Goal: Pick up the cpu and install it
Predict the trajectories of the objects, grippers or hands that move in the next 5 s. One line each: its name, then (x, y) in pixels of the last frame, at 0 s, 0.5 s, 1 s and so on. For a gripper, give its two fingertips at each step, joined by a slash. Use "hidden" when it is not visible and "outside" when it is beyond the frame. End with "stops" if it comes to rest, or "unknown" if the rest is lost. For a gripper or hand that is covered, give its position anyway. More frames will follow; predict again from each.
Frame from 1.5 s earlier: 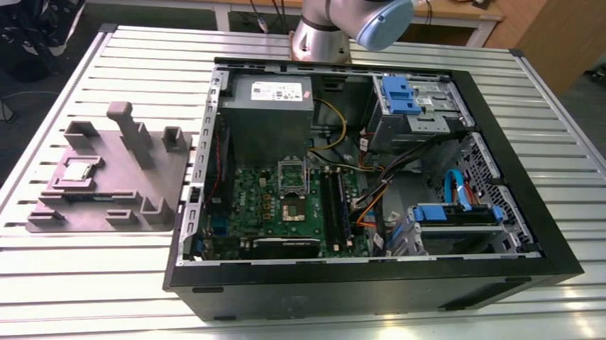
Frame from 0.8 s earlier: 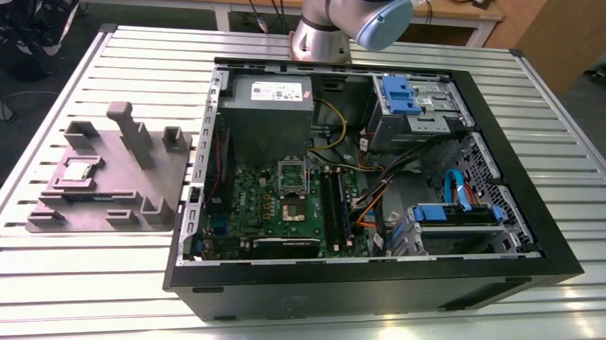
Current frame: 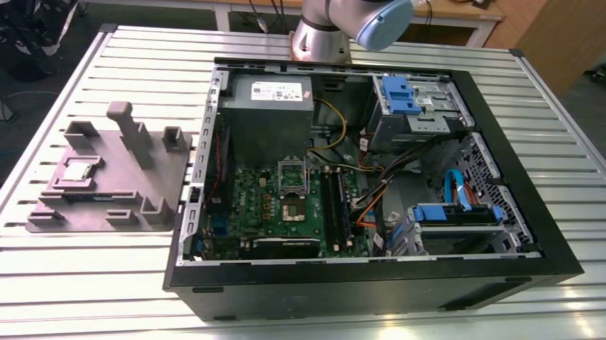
gripper: (62, 68)/(62, 68) (59, 67)/(59, 67) (51, 67)/(51, 67) (42, 67)/(42, 67) (34, 67)/(34, 67) (26, 67)/(26, 67) (19, 67)/(19, 67) (17, 67)/(17, 67) (17, 67)/(16, 67) (16, 67)/(16, 67) (22, 68)/(11, 67)

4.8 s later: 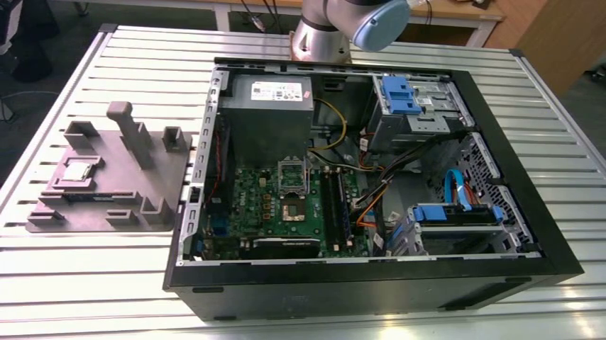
gripper: (17, 67)/(16, 67) (27, 68)/(6, 67) (31, 67)/(0, 66) (33, 67)/outside (33, 67)/outside (33, 67)/outside (34, 68)/outside (35, 70)/outside (35, 72)/outside stops

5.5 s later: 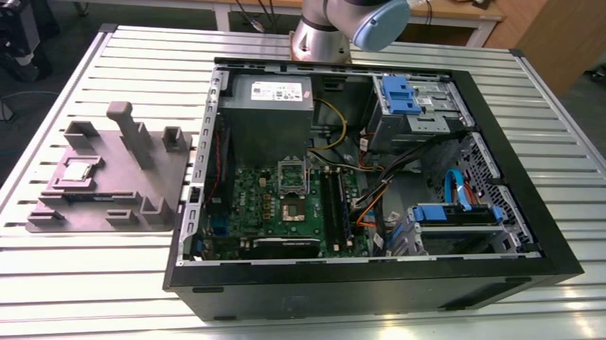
gripper: (38, 76)/(2, 76) (42, 78)/(0, 77) (43, 81)/(2, 80) (45, 89)/(4, 88) (49, 95)/(8, 94) (52, 99)/(12, 99) (55, 104)/(15, 105) (58, 109)/(19, 109) (61, 114)/(23, 114) stops

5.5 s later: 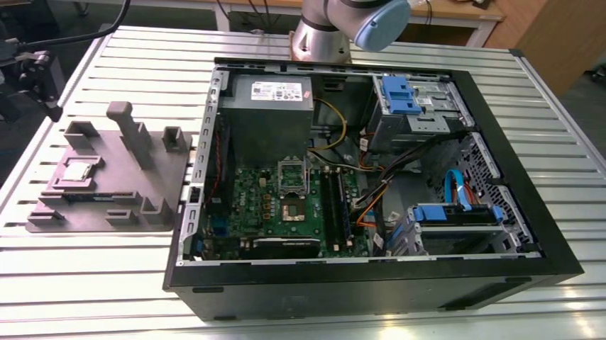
gripper: (62, 115)/(25, 115) (64, 118)/(27, 118) (68, 122)/(31, 122) (70, 126)/(34, 126) (71, 130)/(36, 130) (72, 133)/(36, 133) (75, 137)/(40, 136) (78, 139)/(43, 139) (80, 141)/(46, 141) stops

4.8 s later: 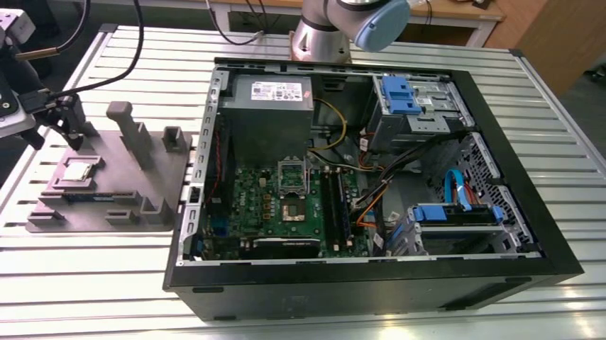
gripper: (82, 144)/(49, 144) (82, 144)/(49, 144) (84, 143)/(46, 143) (85, 144)/(47, 144) (86, 147)/(49, 147) (89, 151)/(52, 151) (91, 154)/(54, 154) (92, 156)/(56, 156) (94, 158)/(58, 158) (95, 161)/(60, 161) (96, 163)/(61, 163)

